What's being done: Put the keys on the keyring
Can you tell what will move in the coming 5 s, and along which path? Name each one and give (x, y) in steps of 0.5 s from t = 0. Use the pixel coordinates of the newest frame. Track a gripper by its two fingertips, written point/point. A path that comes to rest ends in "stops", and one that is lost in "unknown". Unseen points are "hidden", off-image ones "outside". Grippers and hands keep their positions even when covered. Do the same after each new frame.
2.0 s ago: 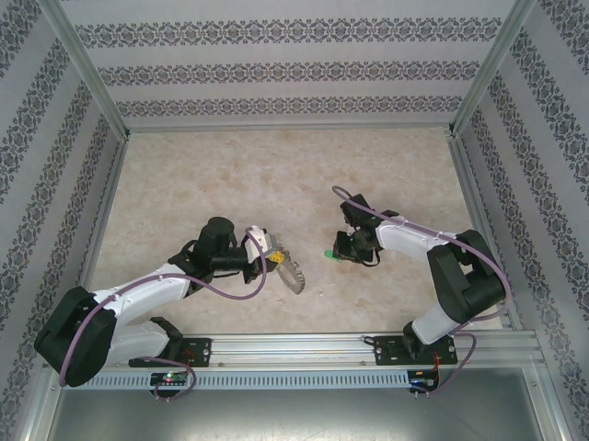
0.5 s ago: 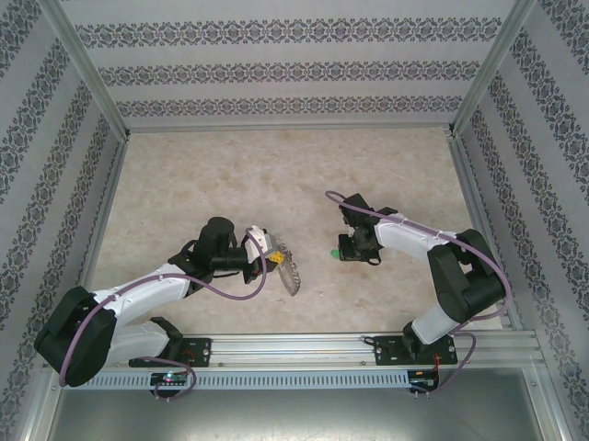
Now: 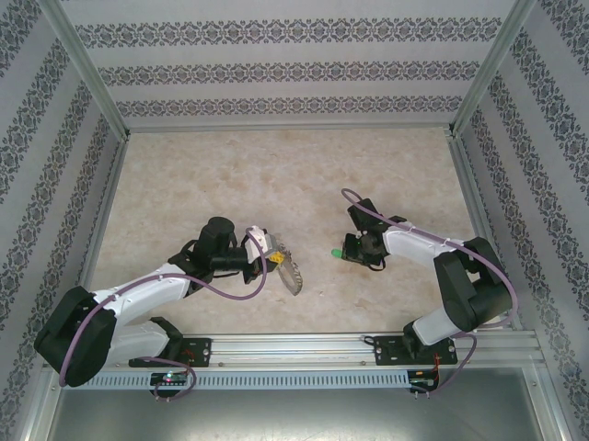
robot's right gripper: (347, 257)/(354, 259) (345, 252)/(350, 253) (345, 253)/(349, 254) (346, 254)/(347, 254) (353, 255)/(354, 255) (350, 251)/(357, 252) (351, 255)/(356, 256) (350, 256)/(354, 257) (350, 257)/(353, 257) (350, 258)/(352, 258) (345, 241)/(345, 241)

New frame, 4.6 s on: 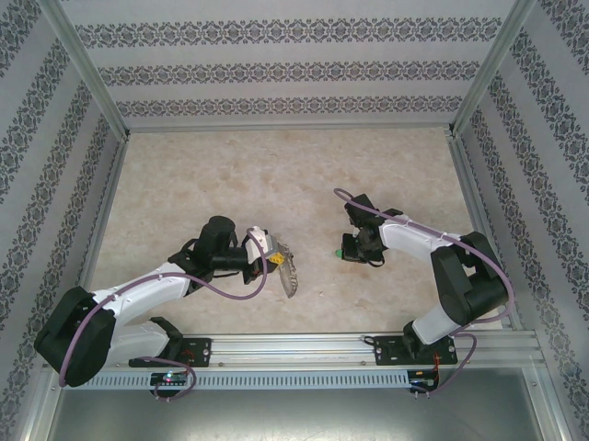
key with green tag: (343, 255) (335, 256) (319, 258) (301, 261) (295, 260) (290, 259) (288, 257) (290, 255) stops
robot's right gripper: (350, 258)/(352, 258) (339, 239)/(340, 239) (316, 254)/(317, 254) (296, 256)/(296, 256) (288, 259)/(288, 258) (286, 254)/(286, 254) (287, 253)/(287, 252) (289, 250)/(290, 249) stops

